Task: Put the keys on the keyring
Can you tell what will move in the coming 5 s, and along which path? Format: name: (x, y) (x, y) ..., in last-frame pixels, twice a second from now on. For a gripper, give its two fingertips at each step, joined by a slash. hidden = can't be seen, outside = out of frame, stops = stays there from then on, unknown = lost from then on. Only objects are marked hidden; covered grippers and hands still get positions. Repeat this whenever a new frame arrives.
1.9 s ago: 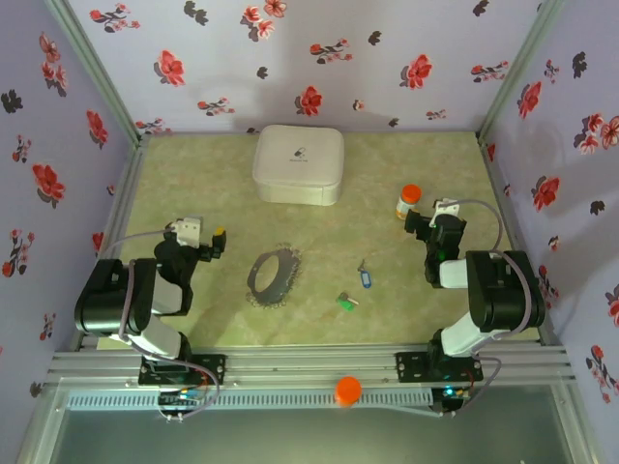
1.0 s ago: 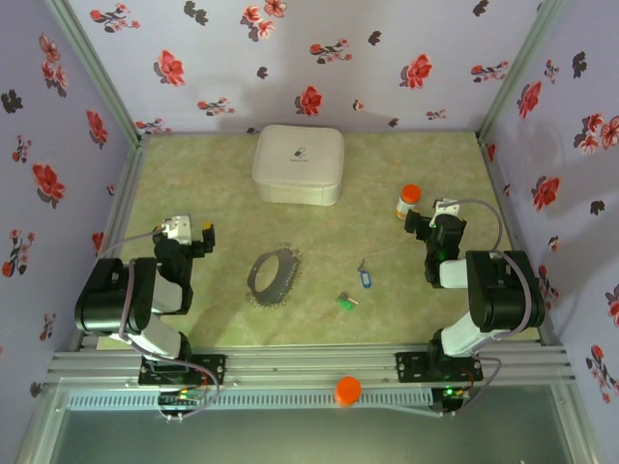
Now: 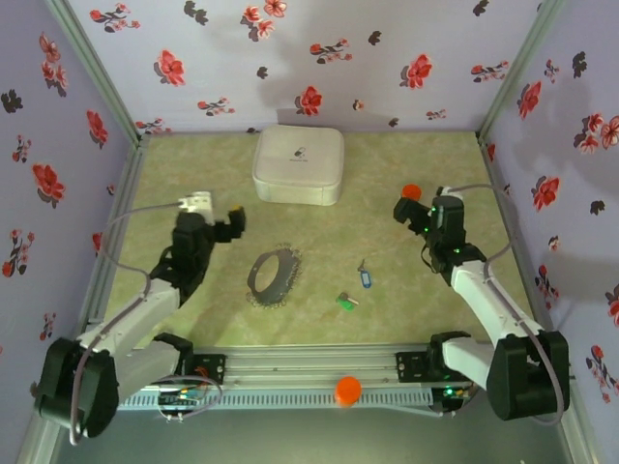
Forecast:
robot's left gripper: (201, 208)/(236, 207) (229, 243)/(262, 237) (215, 276)/(245, 262) (236, 290)/(257, 280) (268, 285)/(283, 278) (238, 282)/(258, 273) (223, 282)/(241, 269) (227, 280)/(246, 267) (229, 280)/(248, 267) (235, 279)/(257, 268) (247, 281)/(266, 273)
robot's right gripper: (405, 203)/(434, 218) (347, 222)/(377, 225) (304, 234)/(327, 233) (304, 236)/(326, 237) (310, 241)/(332, 242) (297, 260)/(317, 257) (285, 293)/(297, 286) (284, 292)/(295, 286) (285, 280)/(297, 274) (307, 259)/(317, 256) (308, 251)/(320, 248)

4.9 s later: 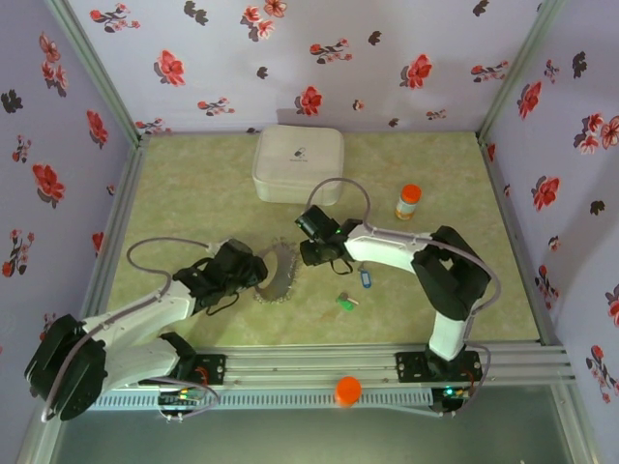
metal plate with keyrings: (276, 271) (279, 270) (282, 269) (284, 268) (284, 268) (284, 268) (285, 267) (290, 266) (295, 264) (300, 264) (303, 267)
robot's left gripper: (242, 277)/(261, 268) (251, 292)/(268, 285) (275, 291)/(291, 287) (254, 271)/(269, 263) (226, 270)/(240, 259) (226, 270)/(240, 259) (227, 269)/(241, 259) (227, 269)/(241, 259) (246, 255)/(263, 252) (268, 259)/(280, 269) (283, 256)/(289, 267)
robot's right gripper: (309, 254)/(320, 251) (310, 252)/(323, 248) (313, 253)/(326, 250) (311, 258)/(323, 255) (276, 282)/(284, 279) (275, 285)/(281, 283) (276, 287)/(280, 285) (277, 288)/(277, 287) (298, 275)/(299, 275) (307, 276)/(307, 275) (311, 271)/(312, 271)

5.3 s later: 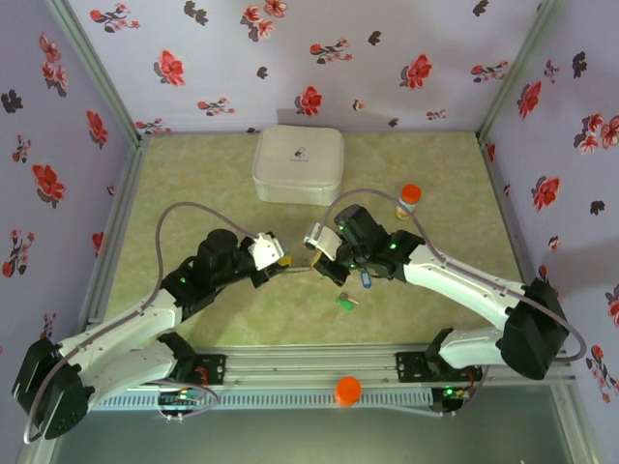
metal plate with keyrings: (303, 268) (302, 269) (297, 272) (299, 278) (309, 285) (307, 287) (307, 288) (305, 284) stops
robot's left gripper: (285, 245)/(291, 256) (286, 245)/(291, 256) (297, 263)/(299, 271) (304, 267)/(305, 273) (303, 270)/(304, 275) (302, 269)/(304, 274) stops
robot's right gripper: (315, 264)/(315, 264) (312, 262)/(312, 261) (306, 265)/(306, 265) (301, 265)/(301, 264) (298, 266)/(298, 265) (298, 266)/(298, 265) (297, 267)/(297, 266) (303, 271)/(305, 256) (319, 271)/(321, 261) (309, 270)/(311, 260) (306, 271)/(307, 266)

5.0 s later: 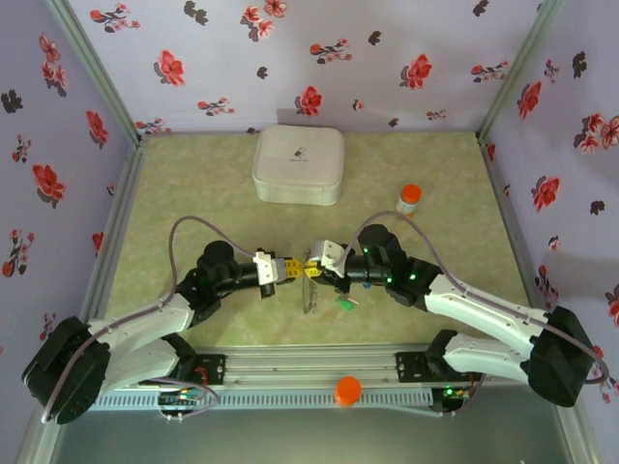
metal plate with keyrings: (309, 281) (309, 281) (308, 282) (300, 267) (292, 252) (285, 251) (280, 259) (280, 270) (282, 272) (280, 270) (280, 267)
robot's left gripper: (304, 268)/(304, 269) (304, 269)/(305, 271) (304, 269)/(304, 270) (298, 259)/(298, 260) (293, 243)/(293, 244) (283, 240)/(283, 240) (280, 255)/(281, 255) (280, 261)/(281, 261) (282, 262)/(282, 261) (284, 260)/(284, 259) (277, 251)/(290, 228)
robot's right gripper: (306, 271)/(307, 266) (307, 270)/(307, 269) (306, 273)/(308, 262) (315, 282)/(317, 272) (301, 293)/(302, 282) (289, 273)/(292, 265) (285, 260)/(288, 252) (286, 272)/(288, 264) (287, 269)/(291, 260) (280, 261)/(282, 256) (282, 257)/(282, 257)

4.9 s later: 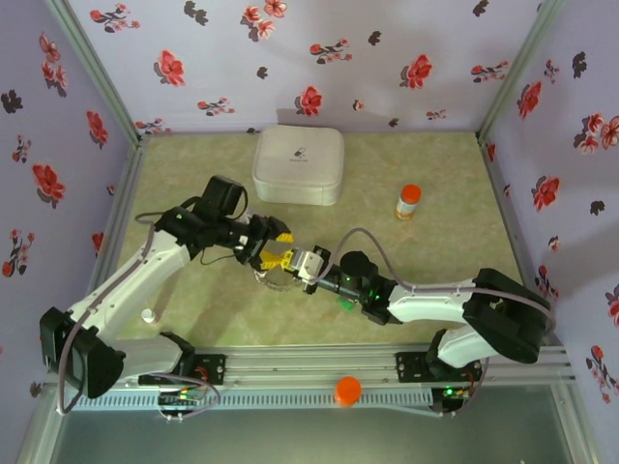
metal plate with keyrings: (279, 268) (286, 267) (298, 273) (297, 277) (298, 282) (297, 282) (295, 282) (292, 280) (291, 274) stops
robot's left gripper: (280, 258)/(291, 240) (260, 194)/(275, 190) (269, 241)/(276, 258) (282, 254)/(284, 269) (281, 261)/(282, 275) (289, 263)/(290, 275) (291, 265)/(291, 277) (292, 272)/(292, 273) (293, 267)/(293, 268) (293, 260)/(293, 261) (287, 260)/(288, 261)
robot's right gripper: (281, 258)/(282, 257) (290, 258)/(291, 257) (300, 264)/(300, 263) (300, 270)/(300, 269) (302, 273)/(302, 272) (301, 273)/(301, 272) (298, 276)/(298, 275) (296, 276)/(296, 271) (308, 275)/(311, 262) (310, 271)/(313, 259) (341, 251)/(353, 245)

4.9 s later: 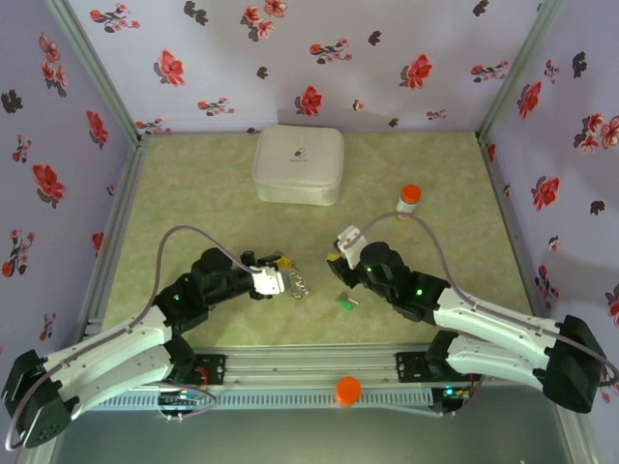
metal plate with keyrings: (291, 275) (283, 259) (287, 267) (289, 268) (291, 268) (291, 268) (296, 273) stops
key with blue tag: hidden (365, 276) (365, 276) (365, 276) (365, 276) (364, 275) (335, 267) (316, 273) (309, 275) (304, 272) (304, 271)
robot's left gripper: (290, 262)/(290, 263) (284, 251)/(284, 252) (286, 256)/(287, 256) (288, 258)/(288, 259) (290, 257)/(290, 258) (290, 257)/(290, 258) (294, 262)/(295, 263) (298, 266)/(298, 266) stops
robot's right gripper: (332, 254)/(343, 244) (364, 268)/(377, 267) (360, 269)/(372, 266) (365, 269)/(367, 269) (361, 271)/(365, 269) (361, 269)/(362, 269) (337, 252)/(337, 252) (318, 270)/(318, 270) (310, 272)/(311, 271) (305, 268)/(305, 268) (305, 265)/(305, 264)

